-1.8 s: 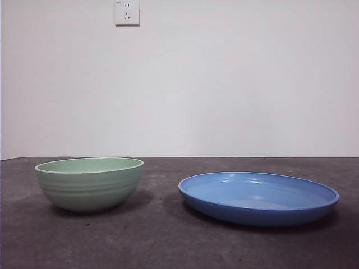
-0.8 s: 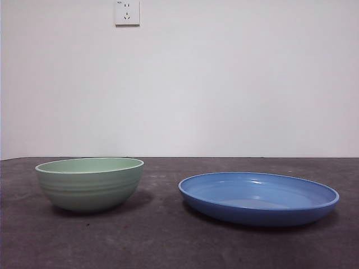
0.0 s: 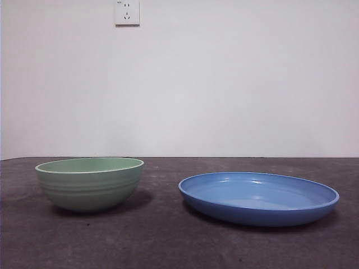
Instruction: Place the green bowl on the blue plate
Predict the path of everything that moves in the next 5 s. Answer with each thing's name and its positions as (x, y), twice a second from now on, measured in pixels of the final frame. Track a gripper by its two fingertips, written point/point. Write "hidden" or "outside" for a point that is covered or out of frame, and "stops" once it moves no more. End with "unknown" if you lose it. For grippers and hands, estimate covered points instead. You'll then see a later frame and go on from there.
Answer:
green bowl: (90, 184) (90, 184) (90, 184) (90, 184) (90, 184) (90, 184) (90, 184) (90, 184) (94, 171) (140, 133) (211, 141)
left gripper: outside outside (40, 6)/(41, 5) (25, 35)/(39, 25) (16, 97)/(70, 63) (23, 162)/(79, 140) (30, 193)/(78, 178) (44, 192)/(62, 183) (52, 171)/(64, 167) (100, 130)/(110, 128) (169, 135)/(177, 133)
right gripper: outside outside (321, 2)/(323, 4) (326, 11)/(329, 15) (326, 11)/(329, 15) (326, 11)/(329, 15) (328, 12)/(330, 15) (332, 14)/(334, 18) stops

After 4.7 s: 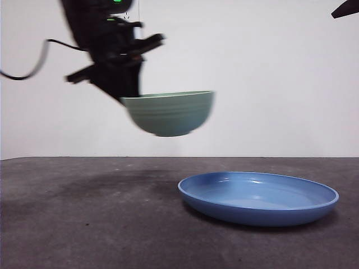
green bowl: (168, 113) (238, 158) (254, 178) stops
left gripper: (130, 110)/(138, 108) (193, 152)/(202, 150) (208, 172)/(217, 171) (194, 158)/(237, 148) (171, 72)/(222, 49) outside outside outside outside outside outside
right gripper: (332, 14)/(334, 18) (332, 14)/(334, 18) (333, 17)/(336, 21) (335, 18)/(337, 22) (332, 17)/(335, 21) (332, 17)/(335, 21) (332, 17)/(335, 21) (332, 17)/(335, 21) (334, 20)/(337, 24) (305, 46)/(358, 89) (312, 114)/(355, 143)

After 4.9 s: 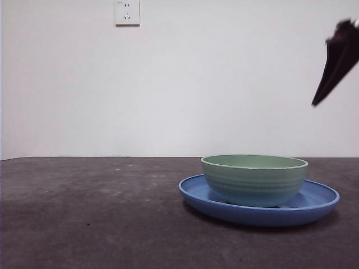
green bowl: (254, 181) (254, 181) (254, 181) (254, 181) (251, 169) (215, 158) (172, 160) (173, 177) (170, 182) stops
blue plate: (259, 199) (259, 199) (259, 199) (259, 199) (255, 186) (219, 176) (172, 179) (170, 196) (168, 201) stops
right gripper: (314, 105)/(358, 137) (307, 146)/(340, 168) (303, 182)/(324, 192) (310, 192)/(321, 196) (309, 183)/(317, 185) (275, 170)/(282, 172) (232, 173)/(239, 174) (229, 192)/(239, 194) (230, 131)/(257, 147) (237, 54)/(281, 87) outside

